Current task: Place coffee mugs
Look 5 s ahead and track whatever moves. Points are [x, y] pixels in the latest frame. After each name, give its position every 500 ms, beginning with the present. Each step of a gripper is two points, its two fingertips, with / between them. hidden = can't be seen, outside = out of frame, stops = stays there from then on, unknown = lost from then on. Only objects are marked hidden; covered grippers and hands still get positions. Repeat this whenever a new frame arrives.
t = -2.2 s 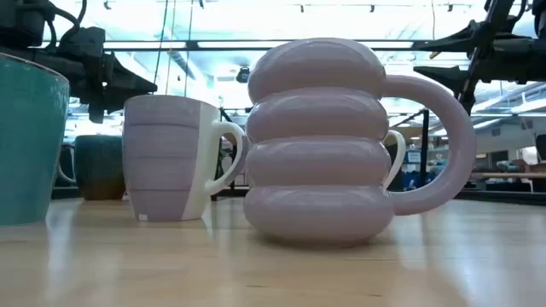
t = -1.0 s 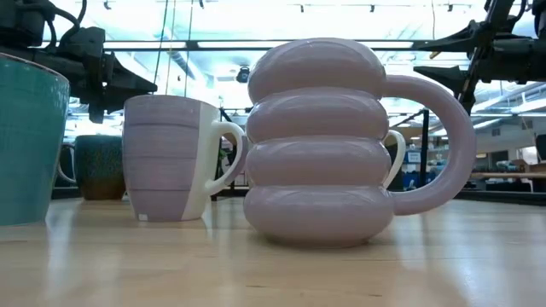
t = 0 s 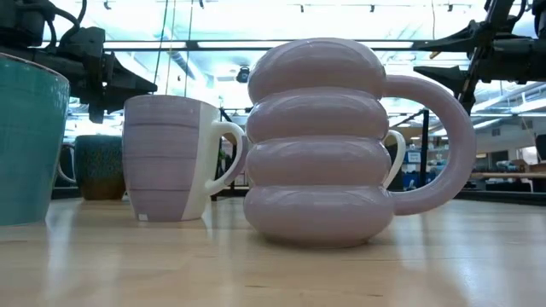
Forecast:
robot's left gripper: [155, 98]/[157, 90] [155, 96]/[157, 87] [153, 95]/[156, 86] [156, 78]/[158, 68] [158, 94]/[162, 87] [172, 121]/[181, 116] [170, 144]/[179, 142] [165, 159]/[173, 160] [166, 162]/[173, 163] [166, 163]/[172, 164] [167, 163]/[168, 163]
robot's right gripper: [415, 51]/[412, 70] [416, 47]/[413, 66] [416, 37]/[412, 55] [401, 23]/[399, 39] [373, 36]/[373, 48] [367, 50]/[365, 60] [354, 61]/[354, 70] [348, 56]/[346, 65] stops

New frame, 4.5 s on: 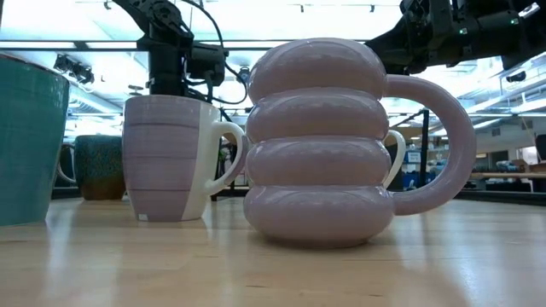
yellow mug: hidden hidden hidden hidden [191, 99] [233, 84] [257, 86] [267, 96] hidden [258, 107] [258, 111]
robot's left gripper: [166, 163]/[172, 164] [167, 163]/[168, 163] [160, 161]/[160, 161] [159, 124]/[159, 123] [160, 88]/[157, 88] [220, 67]/[219, 67] [245, 76]/[245, 76] [254, 87]/[253, 87] [258, 75]/[258, 75] [246, 89]/[245, 89] [247, 96]/[247, 96]

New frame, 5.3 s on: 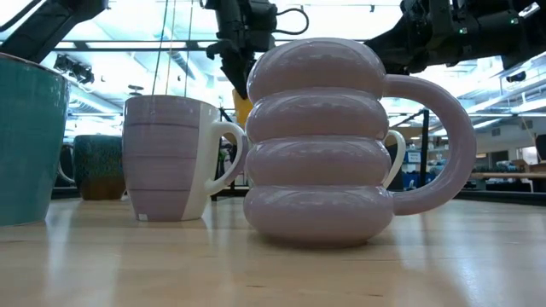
robot's left gripper: [246, 99]/[245, 99] [253, 99]/[250, 99] [253, 100]/[251, 101] [253, 100]/[251, 101] [252, 101]/[251, 101] [250, 101]/[250, 101] [251, 101]/[250, 101] [251, 95]/[249, 96] [260, 64]/[260, 61] [271, 63]/[269, 56] [257, 100]/[253, 94]
robot's right gripper: [350, 52]/[348, 61] [351, 51]/[348, 61] [351, 51]/[348, 61] [351, 50]/[348, 60] [351, 48]/[348, 58] [351, 48]/[348, 58] [351, 48]/[348, 58] [351, 48]/[348, 58] [351, 47]/[348, 57] [352, 52]/[349, 61] [357, 71]/[355, 77]

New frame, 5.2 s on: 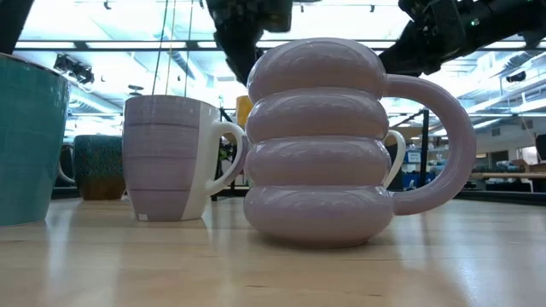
pale green and cream mug: hidden hidden hidden [271, 164] [264, 163] [258, 162] [253, 162] [253, 160] [256, 128] [260, 95] [255, 89]
robot's left gripper: [255, 94]/[254, 88] [249, 99]/[259, 91] [237, 125]/[256, 116] [235, 141]/[251, 132] [239, 139]/[247, 134] [245, 139]/[245, 139] [247, 140]/[247, 140] [251, 134]/[251, 133] [254, 109]/[254, 109] [258, 75]/[258, 75] [248, 76]/[248, 76]
robot's right gripper: [359, 73]/[358, 78] [357, 68]/[356, 73] [356, 64]/[354, 70] [355, 60]/[353, 66] [354, 58]/[352, 64] [354, 57]/[352, 63] stops

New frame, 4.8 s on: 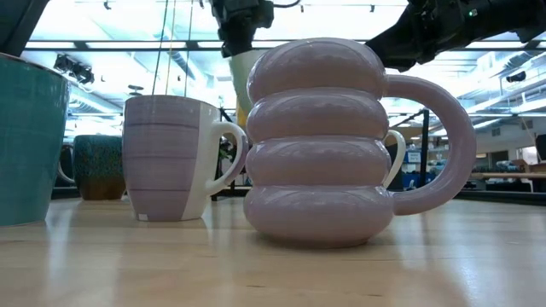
pale green and cream mug: [258, 86] [252, 93] [253, 96] [253, 99] [253, 101] [253, 101] [257, 104] stops
robot's left gripper: [253, 72]/[253, 72] [244, 81]/[244, 81] [245, 82]/[245, 82] [246, 82]/[246, 82] [245, 83]/[245, 83] [245, 84]/[245, 84] [249, 82]/[249, 82] [275, 64]/[275, 65] [294, 82]/[295, 84] [279, 98]/[279, 100] [266, 99]/[266, 101]

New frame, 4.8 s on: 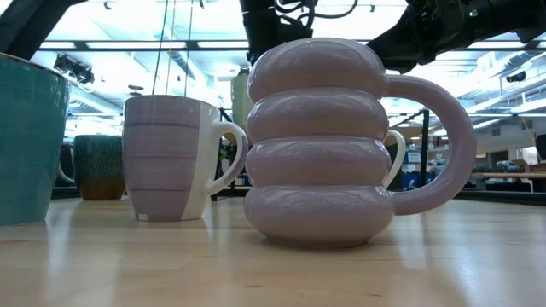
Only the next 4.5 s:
robot's left gripper: [274, 99]/[275, 100] [260, 96]/[261, 98] [262, 84]/[263, 85] [294, 58]/[294, 58] [297, 88]/[298, 88] [292, 104]/[293, 104] [289, 129]/[289, 130] [267, 115]/[267, 115] [247, 96]/[246, 95] [241, 84]/[241, 81]
robot's right gripper: [354, 56]/[352, 63] [354, 56]/[352, 62] [354, 55]/[352, 62] [358, 58]/[356, 64] [359, 58]/[357, 64] [381, 77]/[379, 82] [407, 139]/[408, 142] [362, 143]/[366, 149] [350, 109]/[349, 114] [333, 80]/[328, 85]

